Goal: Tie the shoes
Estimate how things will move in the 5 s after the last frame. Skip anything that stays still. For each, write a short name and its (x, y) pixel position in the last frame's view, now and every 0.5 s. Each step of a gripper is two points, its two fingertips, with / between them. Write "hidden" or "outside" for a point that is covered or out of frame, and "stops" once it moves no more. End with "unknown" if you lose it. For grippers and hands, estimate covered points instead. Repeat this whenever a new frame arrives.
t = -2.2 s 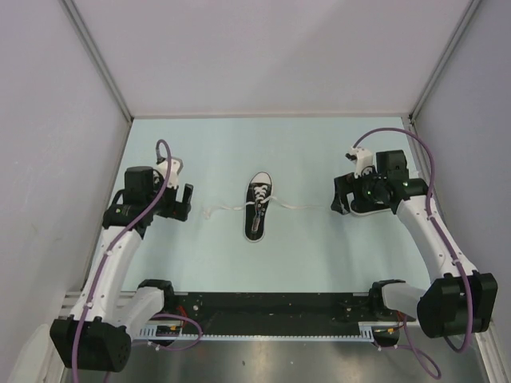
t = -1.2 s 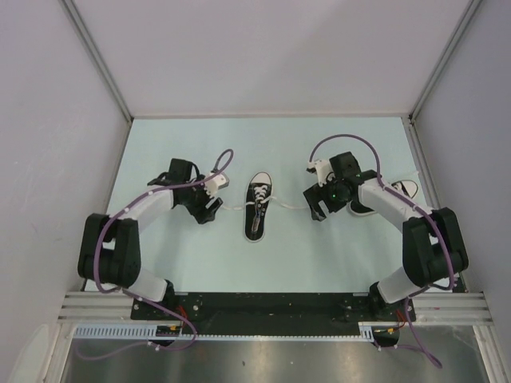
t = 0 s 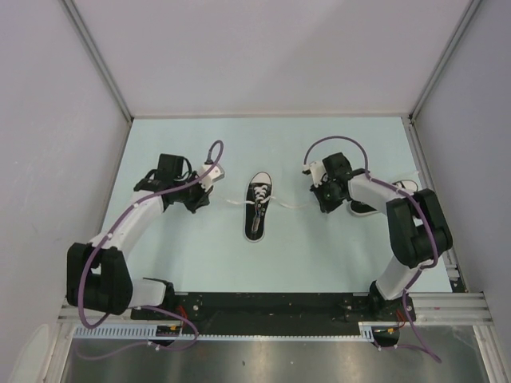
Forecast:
white shoelace: (260, 199) (262, 192) (252, 196) (245, 201) (245, 202) (244, 203) (244, 201) (244, 200) (244, 200) (244, 200) (249, 202)
robot's left gripper: (209, 203)/(209, 203) (213, 201)/(213, 201) (220, 219)/(220, 219) (221, 235)/(221, 235) (219, 244)/(219, 244) (228, 198)/(228, 198) (232, 187)/(232, 187) (232, 192)/(232, 192) (231, 192)/(231, 192) (232, 193)/(232, 193) (227, 205)/(227, 205)
robot's right gripper: (323, 210)/(323, 210) (324, 165)/(324, 165) (249, 165)/(249, 165) (209, 204)/(209, 204) (214, 211)/(221, 206) (265, 165)/(273, 159) (248, 212)/(253, 201) (218, 229)/(223, 220) (213, 234)/(218, 226) (221, 233)/(221, 233) (245, 222)/(245, 222)

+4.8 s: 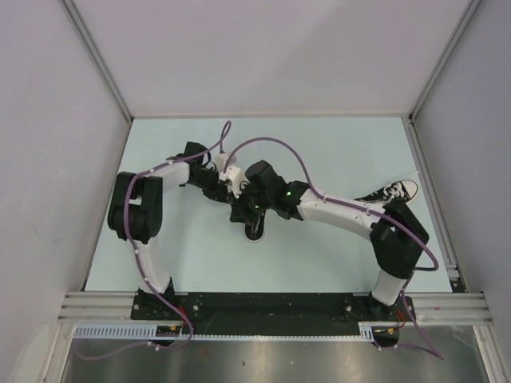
robot's left gripper: (229, 201)/(229, 201) (223, 218)/(223, 218) (216, 214)/(216, 214) (214, 207)/(220, 213) (246, 184)/(252, 190) (248, 193)/(253, 197) (253, 196)/(253, 196) stops
robot's right gripper: (231, 221)/(231, 221) (276, 226)/(276, 226) (286, 233)/(286, 233) (285, 231)/(285, 231) (284, 214)/(284, 214) (274, 215)/(274, 215) (260, 208)/(260, 208) (257, 206)/(257, 206) (256, 199)/(256, 199) stops

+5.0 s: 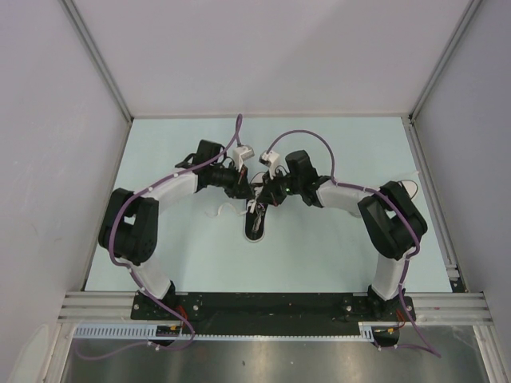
robot's left gripper: (255, 197)/(255, 197) (247, 198)/(251, 201) (246, 186)/(250, 189) (255, 194)/(258, 197) (259, 194)/(259, 194) (258, 189)/(258, 189) (255, 193)/(255, 193) (255, 194)/(255, 194) (256, 200)/(256, 200) (255, 199)/(255, 199) (259, 203)/(259, 203)
robot's right gripper: (257, 200)/(257, 200) (257, 200)/(257, 200) (258, 200)/(258, 200) (259, 199)/(259, 199) (260, 193)/(260, 193) (260, 191)/(260, 191) (257, 193)/(257, 193) (256, 192)/(256, 192) (258, 193)/(259, 193) (272, 183)/(275, 182) (263, 179)/(267, 178)

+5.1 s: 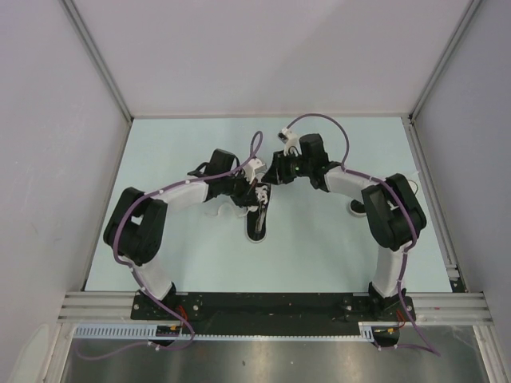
robot's left gripper: (259, 204)/(259, 204) (258, 204)/(258, 204) (254, 203)/(257, 208) (243, 189)/(247, 193) (252, 194)/(256, 198) (254, 196)/(254, 196) (253, 192)/(253, 192) (251, 182)/(251, 182) (254, 173)/(254, 173) (258, 169)/(258, 169) (238, 160)/(247, 167)
robot's right gripper: (262, 180)/(266, 179) (256, 189)/(259, 187) (261, 195)/(262, 194) (262, 196)/(262, 195) (262, 196)/(262, 195) (262, 196)/(263, 195) (262, 196)/(263, 195) (263, 191)/(268, 186) (259, 181)/(267, 176) (252, 182)/(258, 177) (261, 181)/(261, 181)

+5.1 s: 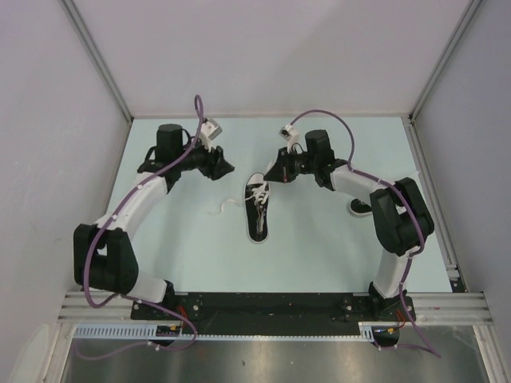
white shoelace: (249, 195) (251, 194) (253, 194) (254, 193) (256, 191) (258, 198) stops
robot's left gripper: (226, 159)/(235, 169) (235, 185)/(240, 202) (242, 188)/(246, 203) (241, 193)/(241, 193) (218, 188)/(218, 188) (211, 203)/(211, 203) (205, 210)/(205, 210) (204, 200)/(204, 200) (202, 206)/(202, 206) stops
robot's right gripper: (264, 178)/(264, 178) (274, 172)/(274, 172) (280, 175)/(280, 175) (282, 175)/(282, 175) (289, 180)/(289, 180) (310, 191)/(310, 191) (321, 201)/(321, 201) (325, 189)/(325, 189) (330, 202)/(330, 202) stops

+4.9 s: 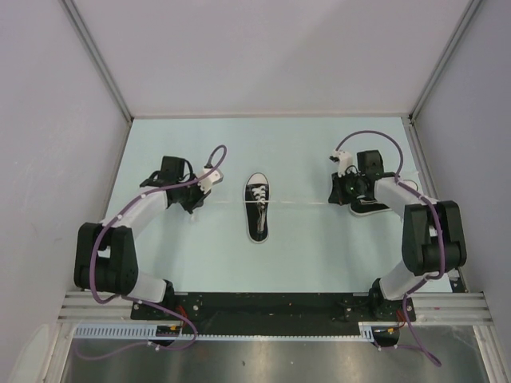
robot's left gripper: (201, 204)/(201, 204) (201, 211)/(205, 217) (195, 169)/(209, 189) (220, 191)/(224, 209) (237, 199)/(238, 209) (242, 207)/(242, 207) (245, 200)/(245, 200) (258, 196)/(258, 196) (262, 196)/(262, 196) (264, 198)/(264, 198) (262, 202)/(262, 202)
robot's right gripper: (330, 200)/(330, 200) (321, 207)/(324, 205) (325, 171)/(344, 157) (315, 193)/(325, 172) (323, 198)/(334, 181) (326, 199)/(336, 184) (325, 196)/(331, 189) (312, 200)/(317, 194) (299, 204)/(303, 199) (307, 212)/(313, 204) (312, 200)/(312, 200)

